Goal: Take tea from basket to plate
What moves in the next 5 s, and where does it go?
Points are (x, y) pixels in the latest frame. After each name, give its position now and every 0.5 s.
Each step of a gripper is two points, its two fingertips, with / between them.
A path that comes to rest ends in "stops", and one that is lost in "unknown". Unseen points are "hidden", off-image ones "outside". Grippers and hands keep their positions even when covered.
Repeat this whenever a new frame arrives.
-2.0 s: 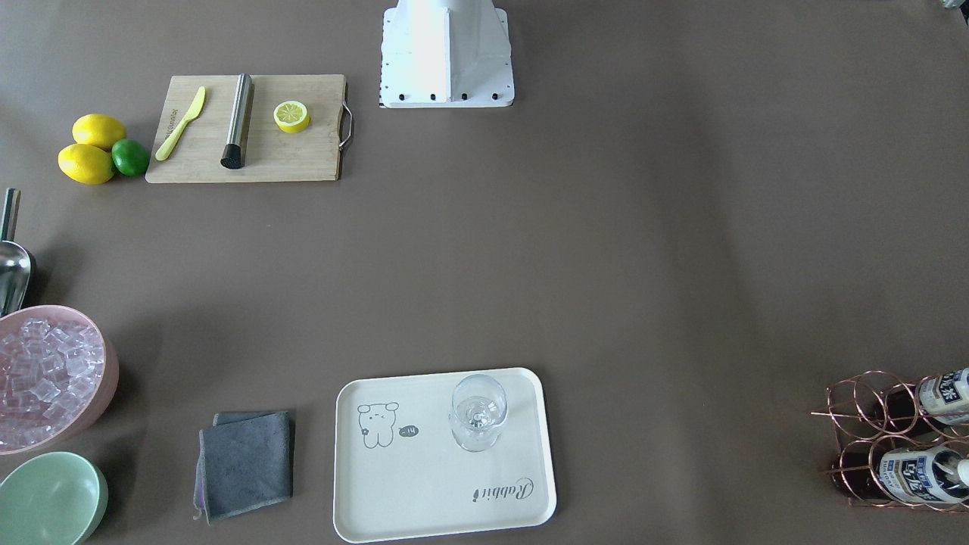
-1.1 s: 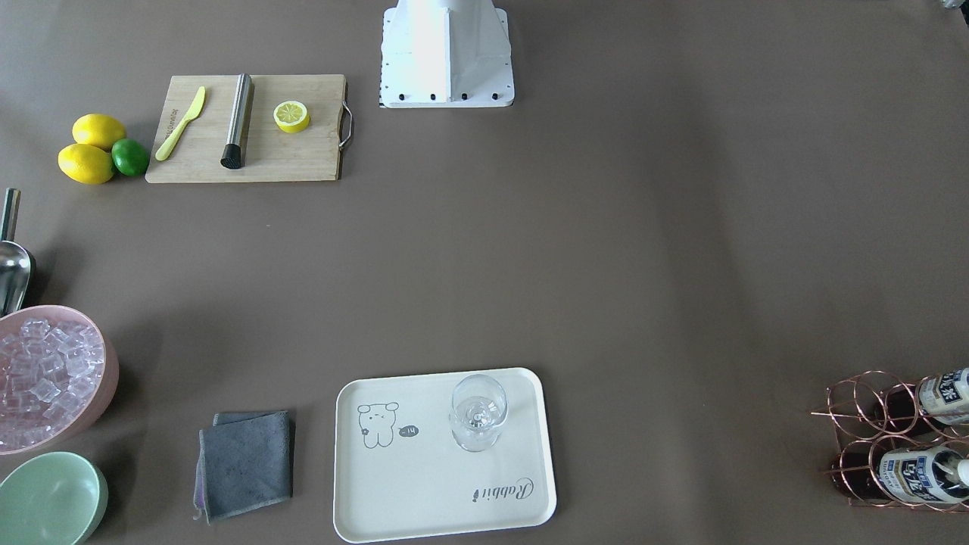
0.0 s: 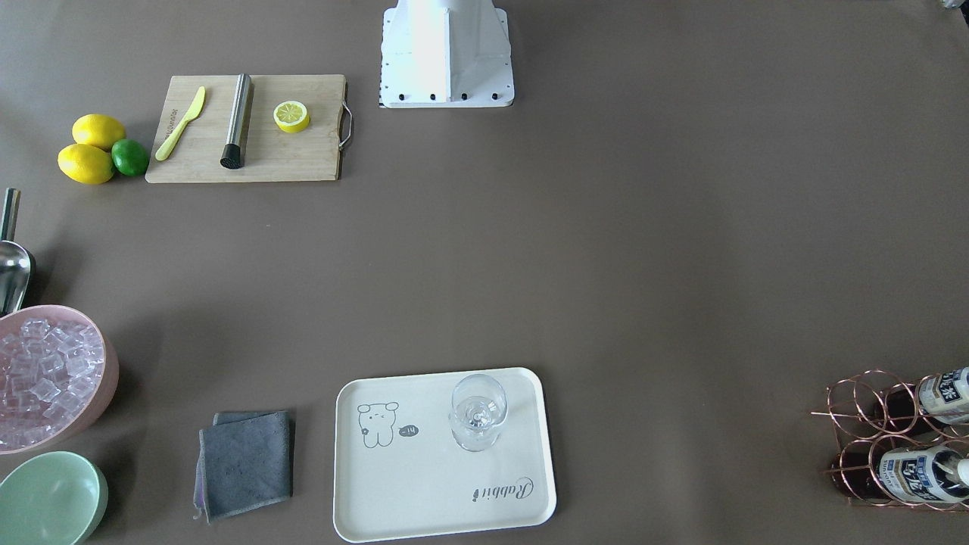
copper wire basket: (927, 442) (927, 442) (927, 442) (927, 442) (927, 442) (929, 439) (933, 432) (905, 404) (831, 346) (757, 288) (650, 254)
tea bottle with white cap: (910, 475) (910, 475) (910, 475) (910, 475) (910, 475) (913, 473) (918, 468) (886, 439) (801, 378) (717, 316) (604, 277)
tea bottle with white cap: (939, 400) (939, 400) (939, 400) (939, 400) (939, 400) (942, 399) (950, 399) (922, 373) (844, 311) (767, 250) (657, 218)
tea bottle with white cap: hidden hidden hidden hidden hidden hidden hidden hidden hidden (822, 304) (723, 280)
robot's left gripper: outside outside outside outside outside outside outside outside outside (898, 211)/(910, 226) (688, 161)/(693, 174)
robot's right gripper: outside outside outside outside outside outside outside outside outside (78, 233)/(18, 275) (147, 217)/(95, 273)

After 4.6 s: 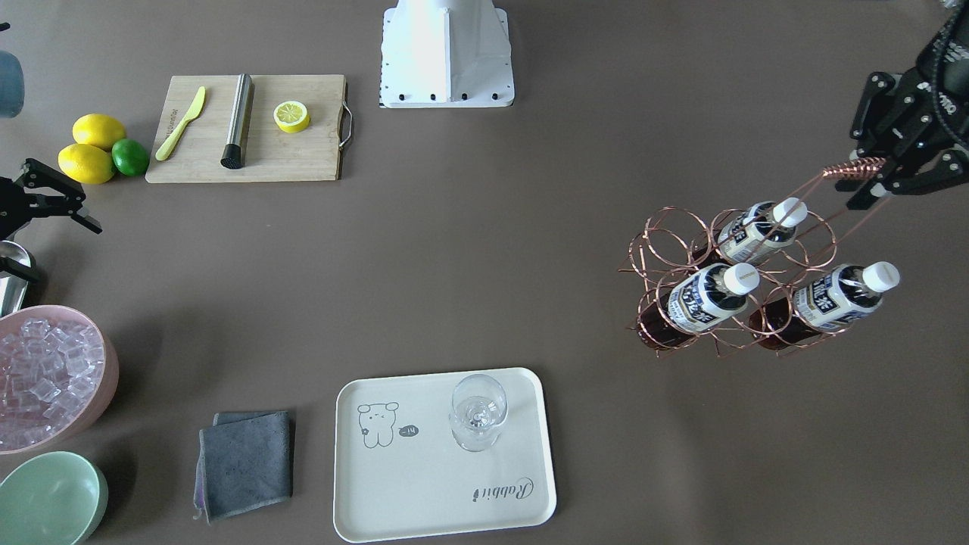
copper wire basket: (740, 276) (624, 248) (508, 219) (473, 213) (465, 215) (470, 221) (475, 227) stops
tea bottle with white cap: (698, 303) (577, 269) (455, 235) (421, 235) (413, 238) (417, 240) stops
tea bottle with white cap: (749, 236) (631, 212) (512, 189) (475, 185) (466, 187) (470, 192) (474, 197) stops
tea bottle with white cap: (822, 304) (695, 273) (568, 243) (533, 236) (525, 236) (529, 237) stops
robot's left gripper: (850, 193)/(860, 208) (650, 156)/(654, 170) (531, 127)/(533, 139) (482, 134)/(483, 147) (481, 147)/(483, 160) stops
robot's right gripper: (97, 232)/(39, 277) (157, 214)/(105, 272) (191, 202)/(144, 270) (214, 173)/(176, 245) (233, 163)/(198, 231) (269, 146)/(238, 213) (317, 154)/(289, 220) (373, 152)/(350, 214) (415, 146)/(395, 201) (423, 171)/(404, 220) (435, 185)/(418, 231)

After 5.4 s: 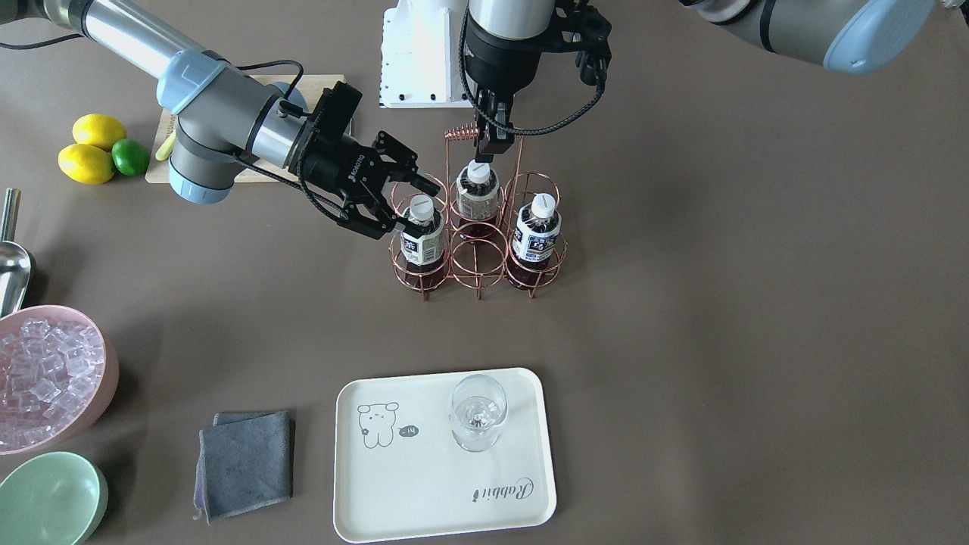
copper wire basket: (477, 227) (476, 227) (476, 226) (475, 226) (475, 226) (496, 230) (537, 239) (577, 248) (658, 263) (763, 283) (878, 359)
tea bottle with white cap: (422, 242) (413, 234) (404, 225) (390, 224) (338, 284) (324, 335) (344, 377) (363, 419) (376, 431) (383, 427) (388, 428)
tea bottle with white cap: (477, 198) (476, 198) (475, 197) (474, 197) (475, 197) (496, 200) (537, 207) (577, 214) (662, 229) (774, 251) (893, 325)
tea bottle with white cap: (535, 239) (534, 239) (533, 238) (533, 238) (533, 238) (555, 242) (598, 251) (641, 260) (726, 281) (837, 312) (948, 387)
robot's left gripper: (484, 149)/(486, 162) (484, 148)/(485, 161) (484, 147)/(485, 160) (483, 147)/(485, 159) (484, 147)/(485, 160) (487, 149)/(489, 161) (521, 146)/(524, 159) (608, 156)/(612, 170) (737, 168)/(742, 182) (885, 207)/(891, 223) outside
robot's right gripper: (438, 193)/(422, 234) (436, 206)/(429, 225) (431, 193)/(423, 213) (398, 167)/(387, 191) (336, 203)/(318, 231) (301, 353)/(276, 382) (334, 418)/(309, 441) (369, 415)/(346, 435) (383, 414)/(360, 434) (389, 407)/(367, 426) (397, 393)/(355, 430)

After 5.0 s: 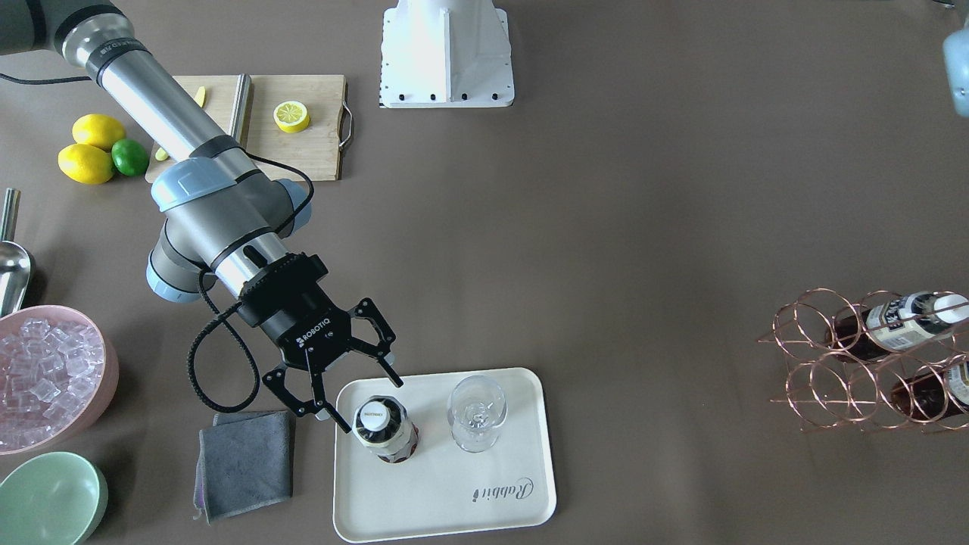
copper wire basket: (880, 360) (903, 397) (927, 434) (927, 442) stops
tea bottle with white cap: (895, 325) (920, 363) (945, 400) stops
robot's right gripper: (397, 393)/(355, 430) (393, 384)/(333, 439) (378, 376)/(323, 439) (342, 358)/(285, 426) (211, 330)/(147, 395) (51, 319)/outside outside outside outside outside outside

